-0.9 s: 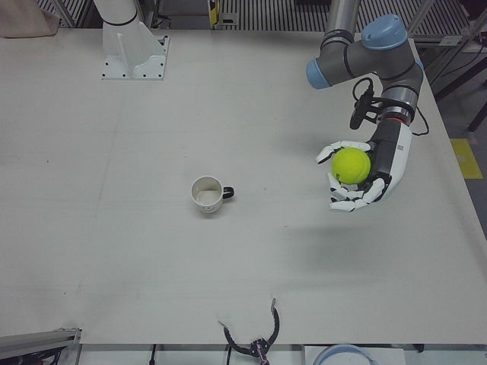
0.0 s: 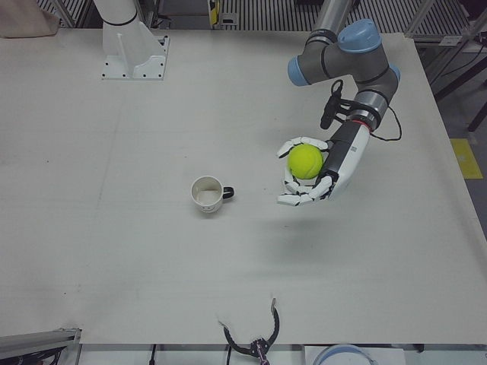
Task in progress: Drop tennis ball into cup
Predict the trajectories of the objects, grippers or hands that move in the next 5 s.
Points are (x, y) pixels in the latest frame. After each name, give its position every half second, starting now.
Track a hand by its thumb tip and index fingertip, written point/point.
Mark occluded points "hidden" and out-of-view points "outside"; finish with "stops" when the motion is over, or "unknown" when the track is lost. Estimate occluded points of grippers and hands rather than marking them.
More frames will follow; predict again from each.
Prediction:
yellow-green tennis ball: (305, 161) (244, 160) (199, 163) (198, 173) (197, 175) (195, 176) (194, 176) (194, 176) (198, 181) (205, 191) (209, 196)
white five-fingered robot hand: (279, 156)/(278, 200) (223, 152)/(212, 195) (182, 153)/(165, 194) (182, 163)/(166, 202) (182, 165)/(166, 205) (181, 166)/(165, 206) (180, 168)/(164, 207) (182, 168)/(166, 211) (183, 167)/(168, 215) (183, 166)/(172, 220) (215, 163)/(215, 232)

